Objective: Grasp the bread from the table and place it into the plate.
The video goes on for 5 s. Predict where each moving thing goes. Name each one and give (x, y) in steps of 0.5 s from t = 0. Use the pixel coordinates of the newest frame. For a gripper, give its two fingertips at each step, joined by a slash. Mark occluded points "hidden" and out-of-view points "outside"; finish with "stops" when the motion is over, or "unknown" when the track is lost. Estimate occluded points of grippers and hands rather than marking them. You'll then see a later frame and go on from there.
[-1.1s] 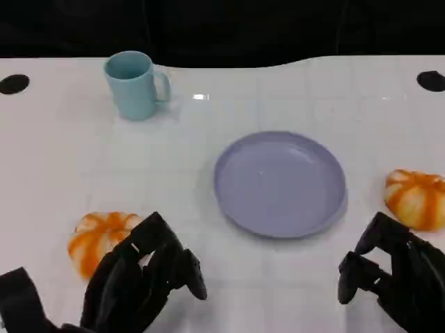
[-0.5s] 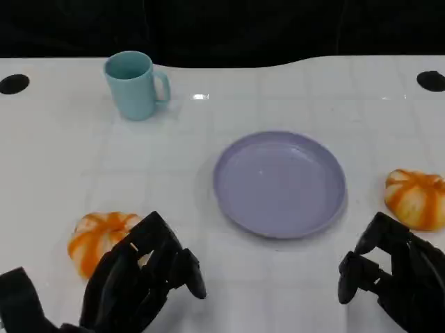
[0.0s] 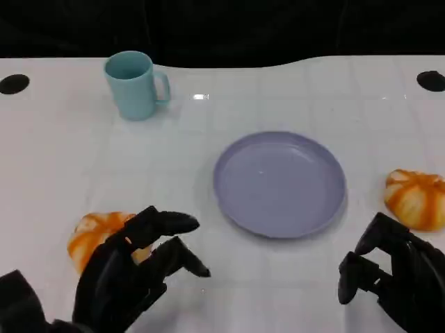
orange striped bread roll: (110, 244) (110, 244) (110, 244) (110, 244) (110, 244) (117, 241) (128, 236) (138, 225) (157, 193) (193, 156) (243, 140)
left gripper: (210, 275)/(199, 224) (194, 272)/(199, 204) (158, 275)/(173, 186) (127, 280)/(152, 190) (116, 277)/(136, 212) (121, 267)/(133, 221) (135, 256)/(143, 218) (149, 242)/(150, 212) (170, 213)/(167, 182) (205, 177)/(204, 145) (248, 162)/(254, 131)

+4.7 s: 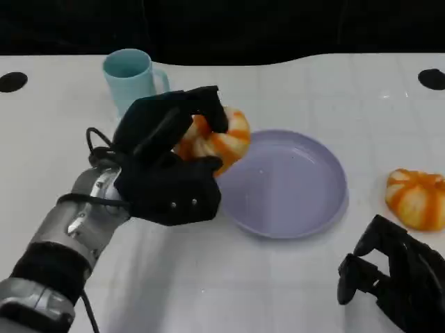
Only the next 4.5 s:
orange striped bread roll: (211, 142) (264, 139) (269, 156) (261, 175) (255, 186) stops
left gripper: (222, 163)/(222, 132) (266, 162)/(276, 131) (274, 171)/(288, 146) (271, 179)/(296, 133) (267, 181)/(298, 123) (264, 178)/(292, 127) (254, 189)/(269, 150) (232, 232)/(229, 201) (212, 273)/(199, 242) (204, 291)/(188, 257)

